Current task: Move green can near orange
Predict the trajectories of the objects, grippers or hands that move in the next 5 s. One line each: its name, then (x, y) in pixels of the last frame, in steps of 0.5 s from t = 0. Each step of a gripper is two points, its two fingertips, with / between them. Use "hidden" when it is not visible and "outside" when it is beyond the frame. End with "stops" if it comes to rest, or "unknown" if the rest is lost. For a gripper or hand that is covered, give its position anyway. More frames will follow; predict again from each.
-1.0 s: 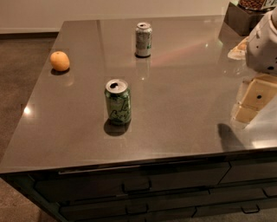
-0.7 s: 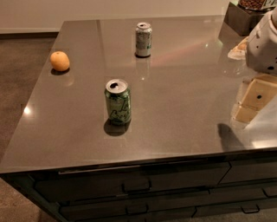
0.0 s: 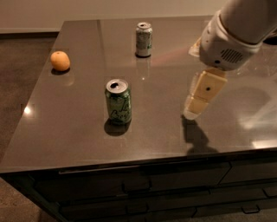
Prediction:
green soda can: (118, 102) (118, 102) (118, 102) (118, 102) (118, 102) (113, 95) (108, 88) (101, 72) (94, 56) (80, 57) (74, 58)
robot gripper: (189, 116)/(190, 53) (150, 113)/(156, 54) (123, 113)/(132, 59) (114, 115)/(123, 69) (114, 117)/(119, 80) (108, 105)/(113, 80) (102, 94)/(106, 80) (94, 76)/(99, 64) (87, 58)/(92, 48) (72, 59)/(79, 49) (66, 60)/(73, 50)

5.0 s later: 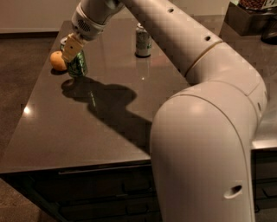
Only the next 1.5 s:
green soda can: (74, 58) (74, 60) (75, 63) (75, 64)
robot gripper: (66, 60)/(73, 50) (64, 64)/(72, 50) (62, 68)/(72, 49) (60, 71)/(71, 49)

